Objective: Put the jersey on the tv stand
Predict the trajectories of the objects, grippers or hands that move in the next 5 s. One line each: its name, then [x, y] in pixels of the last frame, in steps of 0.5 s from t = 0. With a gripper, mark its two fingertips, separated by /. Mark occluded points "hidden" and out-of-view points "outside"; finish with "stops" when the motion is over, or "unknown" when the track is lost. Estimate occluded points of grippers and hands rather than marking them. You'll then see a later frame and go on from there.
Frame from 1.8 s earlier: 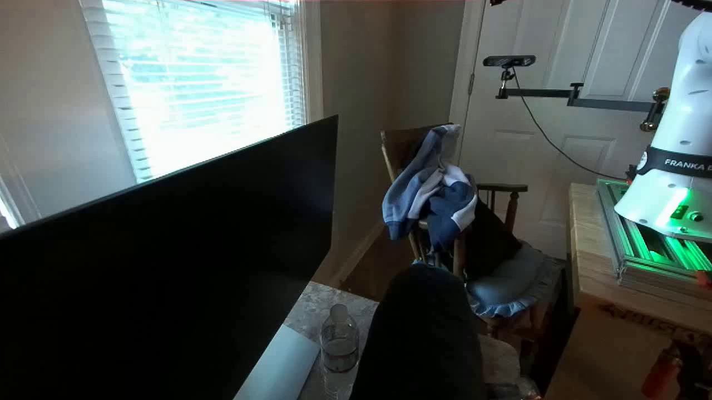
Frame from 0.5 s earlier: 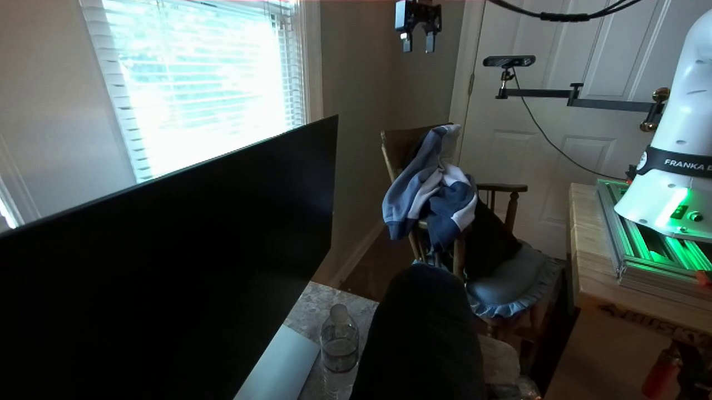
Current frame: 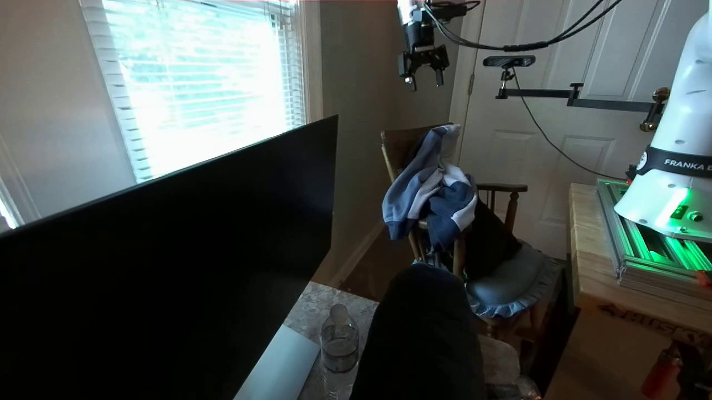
gripper: [440, 86]/[415, 92] [432, 117]/[409, 123] [427, 126]/[405, 132] [427, 128]/[404, 134] [434, 143]/[412, 148] [435, 155]/[414, 161] [436, 169]/[415, 174] [430, 170]/[420, 173] [443, 157]/[440, 158] [456, 136]/[453, 137] [470, 120]/[469, 121]

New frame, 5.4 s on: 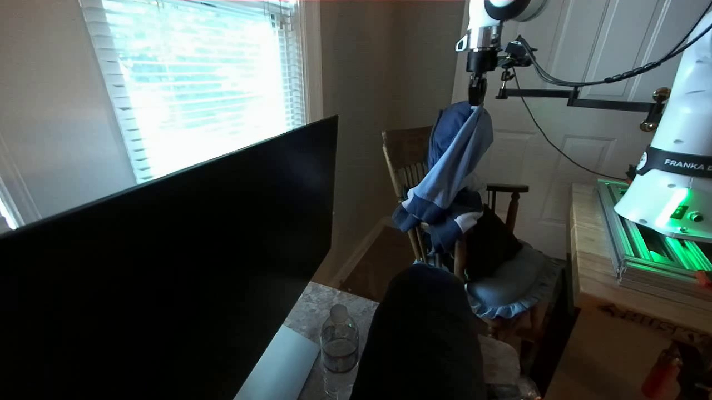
blue and white hooded jersey: [447, 177] [447, 171] [456, 154] [469, 149] [481, 156] [510, 143] [551, 144] [565, 147] [547, 155] [509, 166] [472, 185]
gripper: [475, 118]/[474, 119] [467, 112]/[466, 113] [467, 84]/[468, 84] [490, 57]/[494, 58] [492, 60]/[495, 61] [532, 17]/[541, 18] outside outside outside outside outside

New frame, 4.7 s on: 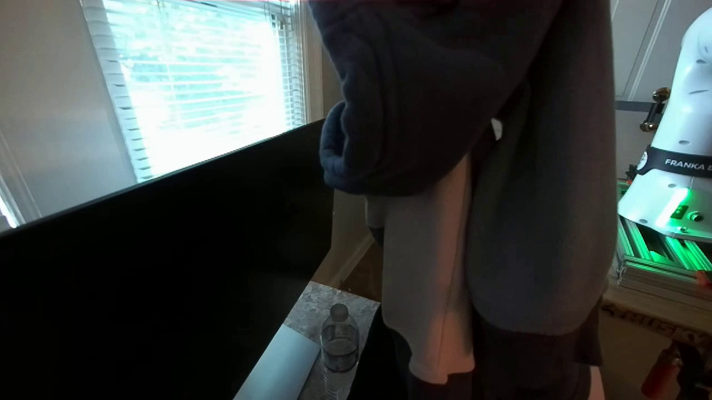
blue and white hooded jersey: [476, 172] [469, 197] [465, 229] [463, 263] [461, 271] [459, 279] [460, 289] [464, 297] [458, 302] stops
gripper: outside outside/[468, 6] [466, 89]/[474, 98] [481, 150]/[490, 158] [486, 169]/[494, 176] [485, 178]/[493, 185] [496, 210]/[505, 216] [510, 228]/[519, 234] [499, 234]/[513, 241] [484, 238]/[536, 265] [518, 227]/[590, 264]

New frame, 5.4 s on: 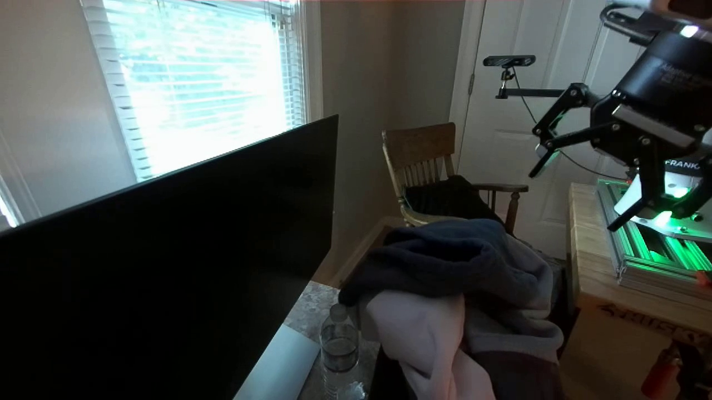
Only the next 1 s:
gripper: [533, 179]/[605, 227] [562, 115]/[626, 162] [571, 99]/[634, 145]

